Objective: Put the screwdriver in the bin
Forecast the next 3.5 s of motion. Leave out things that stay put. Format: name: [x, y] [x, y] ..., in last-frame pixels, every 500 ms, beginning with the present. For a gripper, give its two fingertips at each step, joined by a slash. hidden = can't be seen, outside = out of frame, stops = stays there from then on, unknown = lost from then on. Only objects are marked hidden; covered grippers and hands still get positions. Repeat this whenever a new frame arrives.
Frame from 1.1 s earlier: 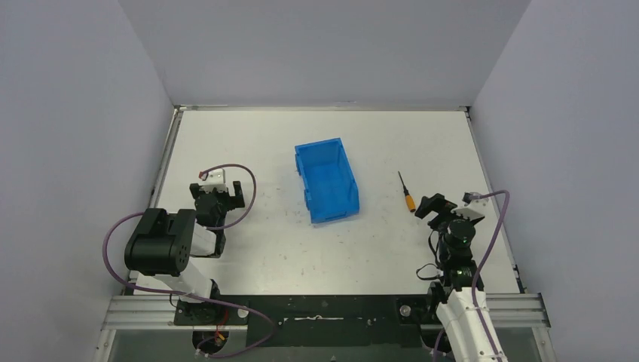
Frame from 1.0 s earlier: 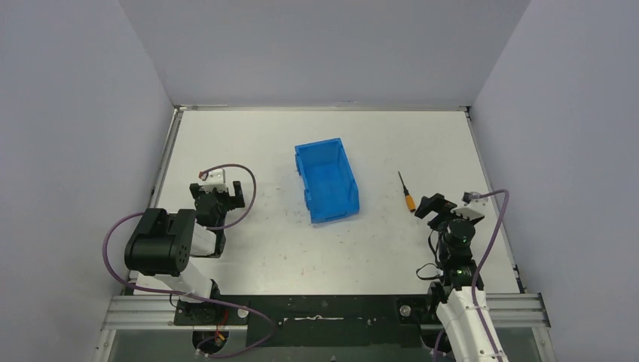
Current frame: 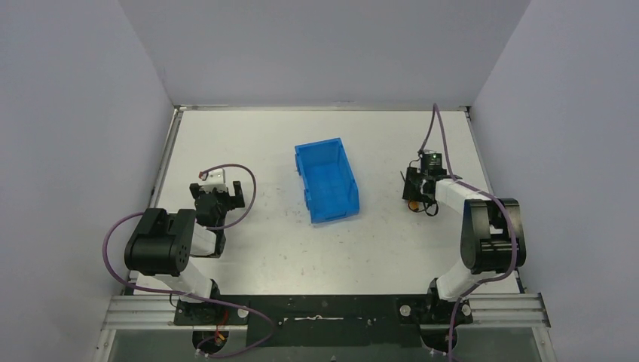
orange-handled screwdriver: [406, 193] hidden hidden hidden [324, 186] stops
right gripper: [404, 197]/[416, 199] [383, 194]/[392, 194] [344, 187]/[354, 186] [321, 188]/[332, 186] [319, 192]/[332, 189] [340, 194]/[356, 193] [372, 199]/[387, 201] [403, 203]/[417, 209]

